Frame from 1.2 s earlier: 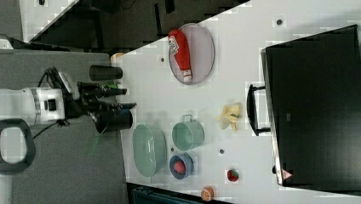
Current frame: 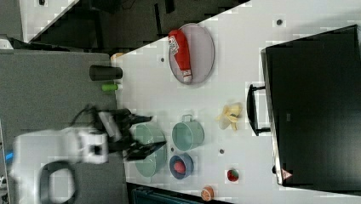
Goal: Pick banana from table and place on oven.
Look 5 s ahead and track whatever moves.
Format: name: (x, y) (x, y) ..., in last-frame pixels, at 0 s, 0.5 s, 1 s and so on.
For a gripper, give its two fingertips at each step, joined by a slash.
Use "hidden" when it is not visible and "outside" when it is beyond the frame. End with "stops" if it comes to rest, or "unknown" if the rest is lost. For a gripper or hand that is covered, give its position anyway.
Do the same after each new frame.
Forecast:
yellow plush peeled banana: (230, 116) (230, 116) (228, 116) (224, 115) (220, 114) (181, 114) (154, 113) (167, 111) (235, 120) (301, 128) (300, 125)
black two-finger gripper: (152, 118)/(166, 143) (185, 114)/(198, 136) (207, 111)/(218, 129) (210, 111)/(219, 125) (213, 111)/(220, 120) (178, 110)/(184, 120) (150, 109)/(158, 121) (162, 107)/(171, 121) (227, 118)/(234, 131) (282, 128)/(290, 140) (246, 119)/(261, 137)

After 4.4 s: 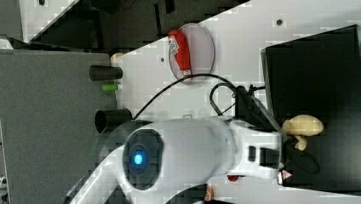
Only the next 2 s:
yellow plush peeled banana: (301, 128) (300, 125) (300, 122) stops
black two-finger gripper: (289, 130)/(296, 141) (253, 121)/(267, 137) (218, 112)/(238, 134) (179, 105)/(204, 131) (119, 104)/(137, 130)

